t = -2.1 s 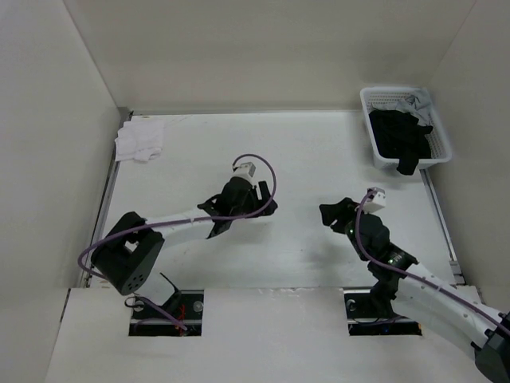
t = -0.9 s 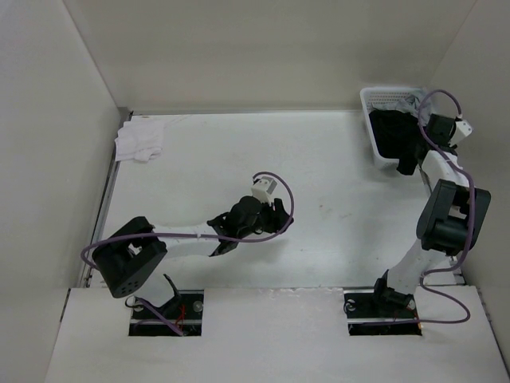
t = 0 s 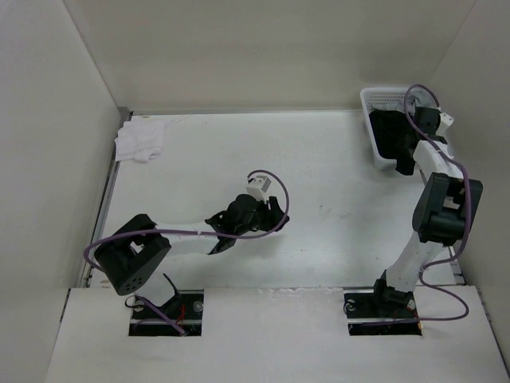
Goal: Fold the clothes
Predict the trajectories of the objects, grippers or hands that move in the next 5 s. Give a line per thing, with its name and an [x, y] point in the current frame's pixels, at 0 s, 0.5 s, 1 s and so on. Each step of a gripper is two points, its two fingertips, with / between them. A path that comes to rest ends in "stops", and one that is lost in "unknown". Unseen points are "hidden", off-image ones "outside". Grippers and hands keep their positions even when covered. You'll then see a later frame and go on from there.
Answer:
black tank top: [400, 138] [398, 135] [402, 129] [313, 160] [256, 192] [245, 199] [245, 199] [245, 199] [245, 199] [251, 197] [256, 192]
robot's left gripper: [278, 215]/[289, 217] [275, 212]/[286, 214] [273, 210]/[284, 212] [236, 194]/[246, 191] [210, 191]/[221, 185] [192, 208]/[202, 201] [180, 223]/[191, 213] [187, 215]/[197, 206] [196, 211]/[198, 209] [195, 199]/[196, 198] [183, 177]/[184, 176]
robot's right gripper: [405, 149]/[417, 157] [403, 153]/[403, 153] [438, 92]/[438, 92] [373, 59]/[373, 59] [284, 92]/[288, 93] [280, 165]/[280, 165] [232, 232]/[242, 228] [222, 223]/[231, 220] [227, 222]/[228, 222] [246, 206]/[246, 206] [295, 164]/[295, 164]

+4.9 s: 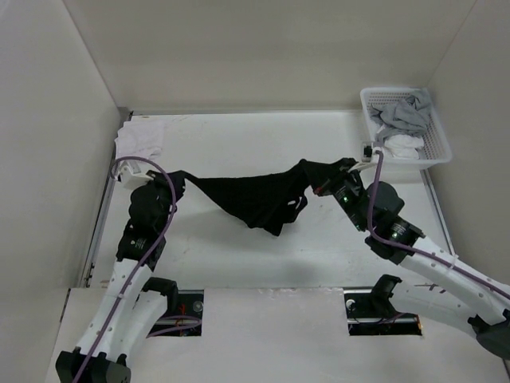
black tank top: [257, 194] [252, 184] [247, 174] [244, 167] [244, 167] [246, 169] [257, 180] [261, 187] stops
robot's left gripper: [180, 171]/[182, 170] [181, 97]/[183, 96] [194, 127]/[196, 126] [265, 215]/[278, 215] [196, 176]/[205, 168] [191, 193]/[201, 185] [194, 199]/[203, 191] [173, 212]/[182, 202] [174, 212]/[181, 204] [178, 204]/[182, 200] [176, 208]/[182, 203]
robot's right gripper: [303, 161]/[303, 161] [311, 58]/[311, 58] [323, 77]/[323, 77] [341, 146]/[347, 151] [264, 231]/[272, 230] [244, 231]/[252, 230] [285, 238]/[285, 238] [299, 237]/[305, 237] [296, 235]/[302, 235] stops

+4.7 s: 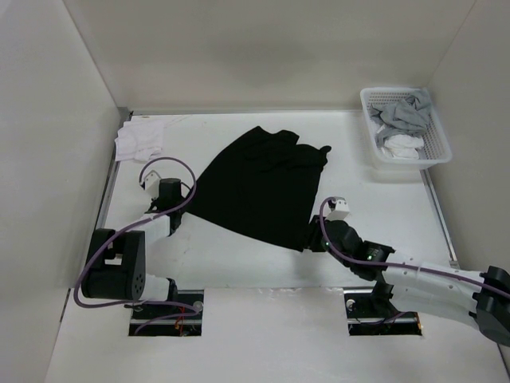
black tank top: [261, 187] [261, 187] [261, 187] [262, 189] [265, 190] [266, 181] [267, 172] [275, 152] [275, 148] [266, 101] [267, 146]
robot's left gripper: [178, 205]/[182, 201] [177, 209]/[181, 205] [180, 205]/[182, 204] [185, 214]/[187, 212] [187, 218]/[189, 217] [187, 210]/[189, 209] [119, 125]/[120, 123] [135, 69]/[137, 67] [165, 41]/[166, 39] [142, 49]/[144, 48] [178, 181]/[180, 180]
robot's right gripper: [297, 233]/[303, 233] [296, 232]/[302, 232] [295, 230]/[302, 231] [302, 248]/[311, 249] [302, 249]/[307, 250] [304, 237]/[304, 237] [398, 125]/[398, 125] [405, 45]/[405, 45] [351, 26]/[351, 26] [374, 46]/[374, 46] [341, 199]/[341, 199]

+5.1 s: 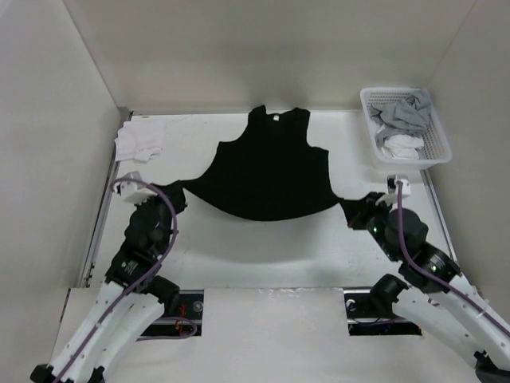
black tank top: [267, 171] [264, 185] [265, 177] [266, 163] [265, 161] [265, 161] [261, 163] [251, 168] [247, 170] [248, 182] [247, 222]
robot's left gripper: [178, 181]/[180, 180] [178, 209]/[180, 208] [189, 145]/[191, 143] [204, 114]/[209, 110] [193, 171]/[200, 165] [199, 192]/[204, 186] [196, 189]/[197, 188] [181, 202]/[182, 201] [182, 202]/[183, 201] [170, 169]/[171, 167] [142, 169]/[143, 168]
robot's right gripper: [340, 199]/[340, 199] [325, 251]/[325, 251] [339, 162]/[339, 162] [325, 114]/[329, 117] [319, 153]/[319, 153] [327, 186]/[333, 190] [321, 196]/[328, 201] [308, 201]/[314, 205] [306, 205]/[307, 206] [318, 183]/[318, 183] [351, 193]/[351, 193]

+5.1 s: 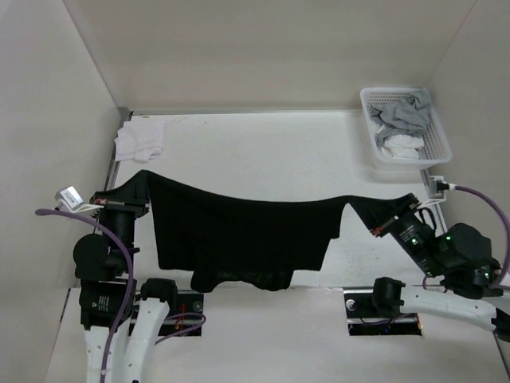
black tank top: [247, 235] [255, 216] [252, 193] [251, 203] [249, 208] [250, 209] [256, 210] [271, 210] [272, 210] [269, 210] [266, 210]
robot's left gripper: [143, 170]/[144, 169] [184, 177]/[185, 176] [187, 154]/[188, 153] [175, 183]/[176, 181] [174, 222]/[176, 218] [187, 211]/[190, 206] [206, 203]/[210, 199] [219, 204]/[224, 200] [203, 197]/[207, 193] [225, 204]/[229, 202] [223, 207]/[232, 203]
robot's right gripper: [348, 194]/[348, 194] [323, 171]/[323, 171] [317, 152]/[317, 152] [323, 186]/[323, 186] [319, 223]/[320, 224] [309, 211]/[317, 216] [317, 206]/[317, 206] [299, 184]/[299, 184] [235, 196]/[242, 195] [264, 186]/[265, 186] [257, 194]/[266, 194]

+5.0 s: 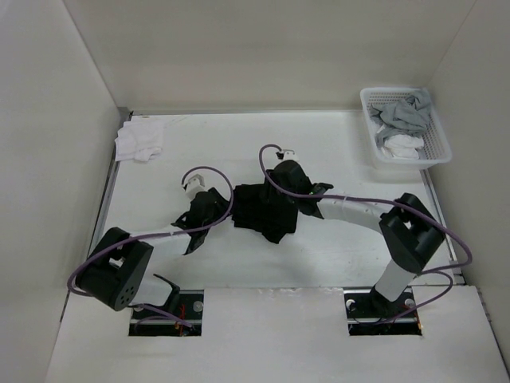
robot's left gripper: [222, 208]/[231, 203] [230, 208]/[232, 207] [229, 211]/[235, 207] [232, 210]/[238, 206] [231, 213]/[237, 210] [232, 208]/[234, 207] [230, 227]/[234, 224] [254, 193]/[259, 190] [233, 194]/[237, 191] [214, 190]/[225, 183] [185, 203]/[201, 193]
robot's right gripper: [260, 194]/[269, 195] [252, 187]/[252, 187] [258, 172]/[262, 173] [268, 194]/[268, 194] [273, 208]/[275, 208] [280, 208]/[282, 209] [281, 208]/[287, 210] [284, 185]/[291, 187] [290, 191]/[290, 191] [300, 182]/[308, 186] [325, 188]/[336, 194]

